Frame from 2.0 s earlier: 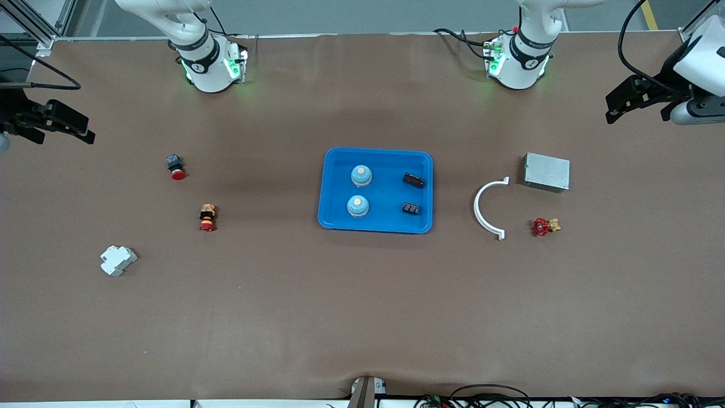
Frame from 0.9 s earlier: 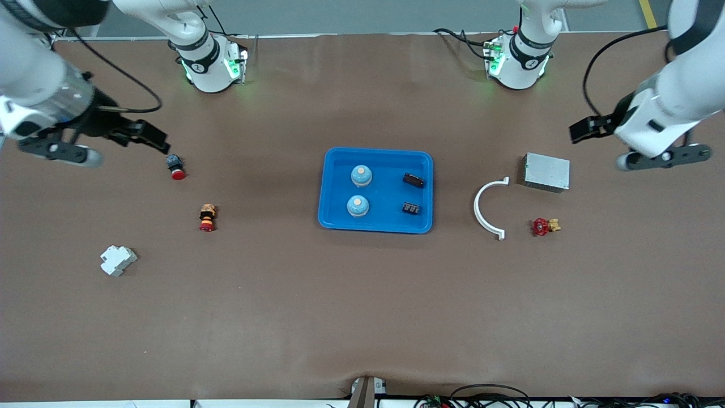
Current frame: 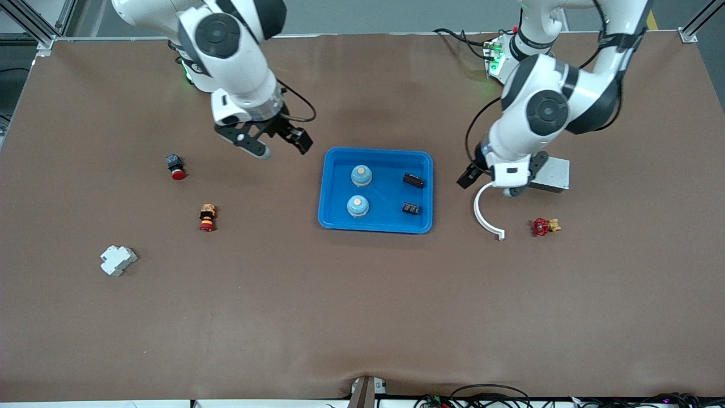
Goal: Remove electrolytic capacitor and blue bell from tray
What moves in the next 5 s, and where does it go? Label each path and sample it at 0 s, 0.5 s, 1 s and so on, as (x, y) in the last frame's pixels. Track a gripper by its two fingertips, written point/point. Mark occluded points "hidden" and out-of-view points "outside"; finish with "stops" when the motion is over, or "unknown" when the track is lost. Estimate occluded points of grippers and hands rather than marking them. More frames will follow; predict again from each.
blue bell: (361, 175) (361, 175) hidden hidden hidden hidden (361, 175) (361, 175) (361, 175) (335, 179) (274, 190)
dark brown electrolytic capacitor: (413, 180) (413, 180) (413, 180) (413, 180) (413, 180) hidden hidden hidden hidden (512, 204) hidden
robot's left gripper: (463, 180)/(484, 156) (432, 190)/(443, 164) (425, 192)/(434, 168) (419, 194)/(427, 171) (413, 190)/(417, 179) (412, 192)/(414, 184) (445, 197)/(448, 188) (515, 203)/(519, 194) (521, 208)/(525, 199) (513, 213)/(517, 203) (523, 225)/(535, 198)
robot's right gripper: (274, 135)/(303, 150) (317, 136)/(343, 154) (333, 148)/(355, 166) (340, 165)/(360, 183) (345, 176)/(365, 194) (348, 172)/(368, 190) (350, 170)/(370, 187) (351, 169)/(371, 186) (355, 172)/(369, 184) (350, 172)/(365, 183) (294, 176)/(314, 185)

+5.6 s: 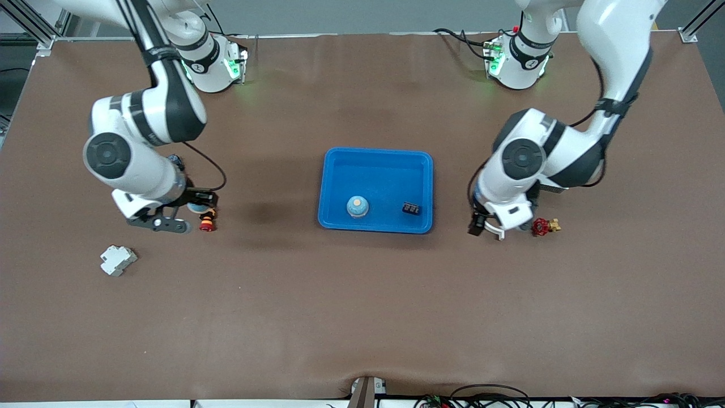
blue bell: (198, 204) (168, 212) (162, 215) (160, 218) stops
short black electrolytic capacitor: (411, 209) (411, 209) hidden hidden hidden hidden hidden hidden hidden (596, 227) (589, 234)
robot's left gripper: (474, 227)/(483, 197) (417, 221)/(423, 191) (411, 222)/(415, 194) (407, 218)/(410, 194) (411, 214)/(412, 201) (418, 216)/(419, 206) (454, 222)/(455, 211) (511, 225)/(514, 214) (573, 226)/(578, 216) (598, 234)/(605, 226) (586, 241)/(594, 234)
robot's right gripper: (190, 200)/(212, 204) (157, 213)/(178, 214) (151, 215)/(172, 215) (152, 221)/(172, 222) (155, 223)/(175, 224) (153, 222)/(181, 223) (151, 221)/(180, 223) (117, 207)/(151, 208) (147, 196)/(183, 205) (233, 187)/(264, 204) (297, 181)/(324, 199)

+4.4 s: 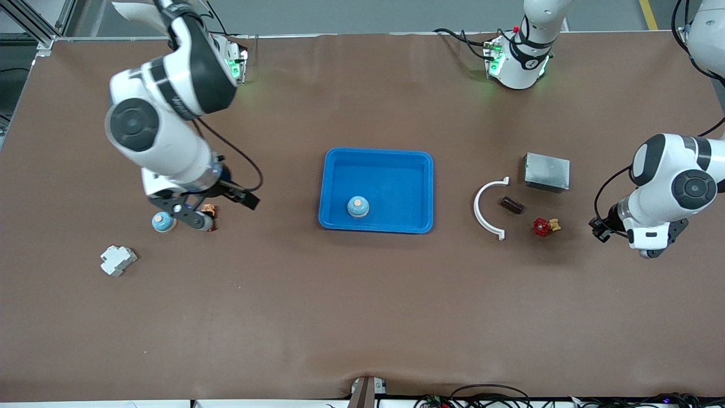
blue bell: (358, 205) (358, 205) (358, 205) (358, 205) (358, 205) (358, 205) (358, 205) (358, 205) (343, 201) (243, 225) (179, 243)
short black electrolytic capacitor: (597, 226) (590, 233) (581, 236) (579, 238) (579, 238) (579, 238) (579, 238) (579, 238) hidden (579, 238) (579, 238)
robot's left gripper: (597, 232)/(604, 224) (588, 240)/(595, 234) (580, 242)/(588, 236) (575, 246)/(594, 231) (572, 250)/(597, 233) (579, 254)/(607, 235) (584, 259)/(616, 242) (556, 267)/(593, 256) (525, 257)/(564, 246) (562, 229)/(604, 218) (621, 155)/(673, 150)
robot's right gripper: (221, 187)/(252, 204) (289, 182)/(317, 200) (327, 179)/(352, 197) (338, 191)/(360, 209) (341, 193)/(362, 212) (345, 196)/(366, 214) (350, 197)/(365, 211) (353, 197)/(366, 209) (328, 188)/(344, 201) (230, 215)/(252, 224) (166, 239)/(189, 243)

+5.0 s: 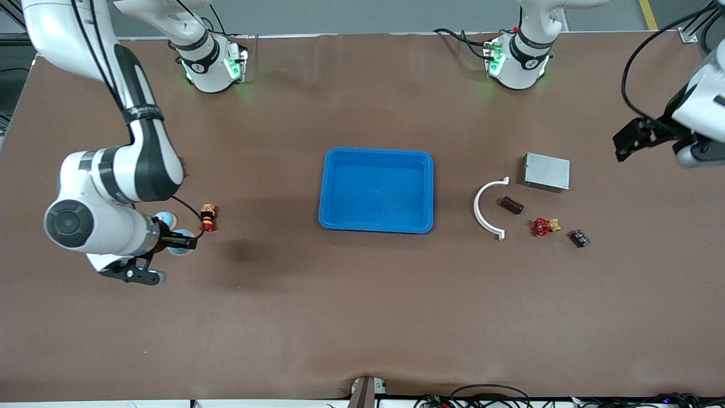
blue bell: (179, 243) (163, 249) (147, 255) (141, 258) (142, 260) (144, 262) stops
robot's left gripper: (620, 157)/(672, 151) (625, 136)/(678, 130) (621, 136)/(673, 131) (610, 133)/(659, 130) (609, 131)/(658, 128) (610, 131)/(659, 128) (610, 132)/(659, 128) (610, 132)/(659, 128) (611, 131)/(660, 128) stops
robot's right gripper: (167, 239)/(190, 243) (132, 251)/(154, 252) (125, 254)/(146, 255) (131, 254)/(151, 255) (131, 257)/(150, 258) (133, 259)/(153, 260) (135, 261)/(154, 262) (137, 261)/(156, 262) (132, 261)/(159, 263) stops

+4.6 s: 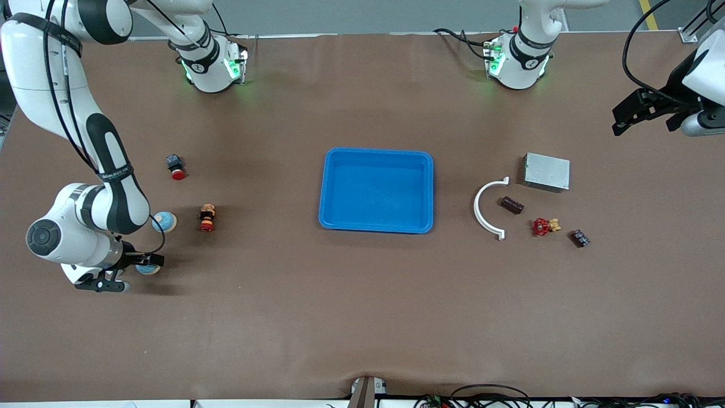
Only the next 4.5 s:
robot's right gripper: (131, 261)/(160, 263) (126, 261)/(156, 263) (111, 251)/(142, 252) (94, 237)/(128, 239) (64, 210)/(103, 213) (47, 183)/(88, 186) (43, 161)/(85, 165) (42, 149)/(85, 152) stops

